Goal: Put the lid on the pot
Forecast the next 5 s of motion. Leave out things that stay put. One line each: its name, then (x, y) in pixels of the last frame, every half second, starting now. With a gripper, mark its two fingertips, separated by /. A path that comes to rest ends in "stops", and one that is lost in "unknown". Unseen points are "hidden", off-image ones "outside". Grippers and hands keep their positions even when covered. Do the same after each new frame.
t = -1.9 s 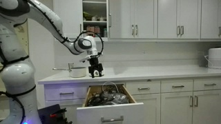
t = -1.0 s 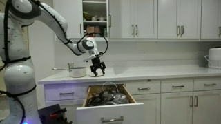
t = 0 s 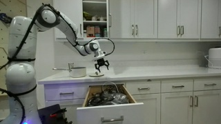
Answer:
gripper: (108, 70)/(101, 72) (106, 68)/(99, 71) (105, 69)/(99, 71) (105, 68)/(99, 71) (102, 68)/(97, 71) (100, 69)/(95, 71) (100, 69)/(94, 71) (101, 70)/(94, 71) (100, 70)/(94, 72) (100, 71)/(94, 72) (100, 72)/(96, 73)

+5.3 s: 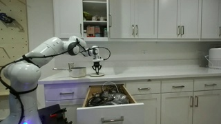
white pot lid with metal handle: (97, 74) (97, 74) (97, 74) (98, 73) (98, 70) (98, 68) (97, 67) (95, 66) (92, 65) (90, 65) (87, 65)
gripper: (99, 73)/(97, 73) (98, 73)/(97, 73) (98, 73)/(97, 73) (99, 71)/(97, 71) (99, 68)/(98, 69) (99, 66)/(97, 67) (99, 64)/(97, 64) (96, 64)/(95, 64) (93, 64)/(91, 64) (91, 63)/(89, 64) (88, 63)/(86, 64)

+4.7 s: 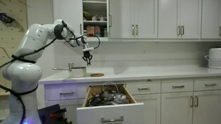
white pot lid with metal handle: (89, 65) (85, 65) (83, 66) (80, 66) stops
gripper: (90, 63)/(88, 64) (87, 63)/(85, 63) (84, 64)/(82, 64) (81, 65)/(80, 65) stops

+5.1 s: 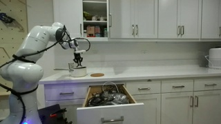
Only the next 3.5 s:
gripper: (81, 65)/(79, 66) (81, 65)/(80, 66) (81, 65)/(80, 65) (81, 65)/(79, 65) (81, 65)/(79, 65) (83, 63)/(78, 64) (85, 62)/(79, 63) (90, 61)/(84, 62)

